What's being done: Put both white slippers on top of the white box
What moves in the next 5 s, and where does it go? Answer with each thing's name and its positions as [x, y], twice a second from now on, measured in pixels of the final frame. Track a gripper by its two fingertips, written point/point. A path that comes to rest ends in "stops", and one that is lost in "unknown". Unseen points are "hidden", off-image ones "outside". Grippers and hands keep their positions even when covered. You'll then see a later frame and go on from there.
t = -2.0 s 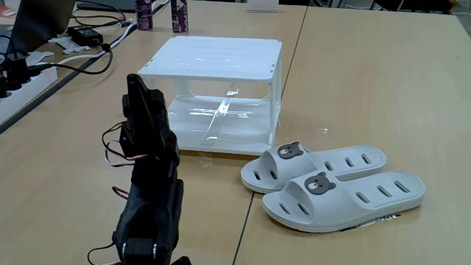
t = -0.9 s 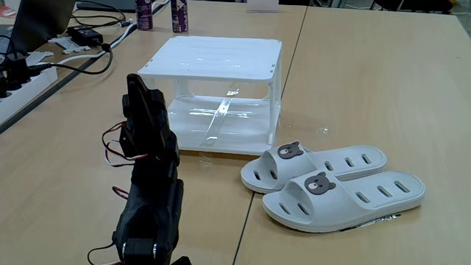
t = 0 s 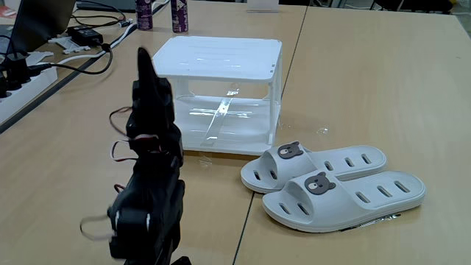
white slipper with bear: [313, 167] [313, 167] [313, 167] [313, 167] [313, 167] [313, 167] [325, 166] [335, 142] [343, 83] [328, 30] [201, 18]
white slipper with bear: [344, 201] [344, 201] [344, 201] [344, 201] [344, 201] [344, 201] [350, 200] [354, 199] stops
gripper: [145, 48]/[145, 48] [191, 85]/[191, 85] [198, 150]/[198, 150] [258, 172]/[258, 172] [272, 148]/[269, 160] [284, 144]/[282, 155] [320, 137]/[318, 148] [326, 139]/[325, 140] [335, 66]/[335, 66] outside outside

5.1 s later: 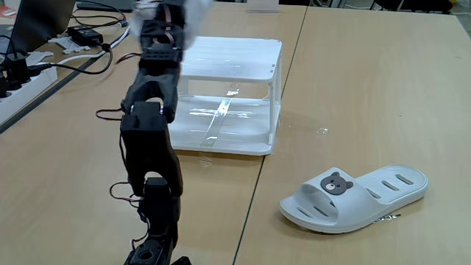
white slipper with bear: [171, 18] [162, 32] [170, 31] [173, 41] [173, 49] stops
gripper: outside [158, 10]/[158, 11] [176, 10]/[176, 11] [176, 7]/[174, 23] [176, 17]/[174, 35] [173, 29]/[170, 48] outside/[163, 8] outside [207, 57]/[207, 57] [268, 152]/[268, 152] [302, 190]/[302, 190]

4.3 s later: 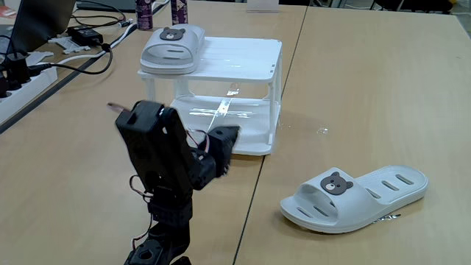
white slipper with bear: [354, 199] [354, 199] [354, 199] [356, 193] [359, 182] [362, 172] [365, 99] [351, 34] [286, 20] [264, 25] [241, 31]
gripper: [242, 131]/[242, 131] [303, 184]/[303, 184] [318, 167]/[314, 182] [336, 166]/[332, 183] [359, 176]/[355, 191] [360, 153]/[360, 153] [363, 61]/[363, 62] [364, 2]/[364, 3] outside outside [227, 1]/[227, 2]

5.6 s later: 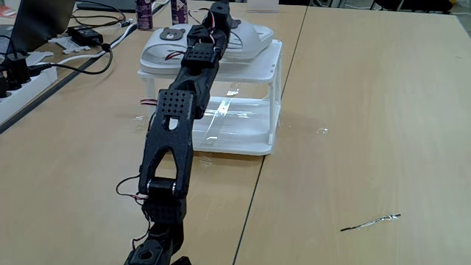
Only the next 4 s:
white slipper with bear: [235, 40] [239, 52] stops
gripper: [229, 2]/[227, 12] [236, 31]/[233, 42] [235, 30]/[231, 50] [229, 35]/[224, 56] [215, 10]/[213, 24] outside outside [133, 80]/[133, 80] [133, 82]/[133, 81]

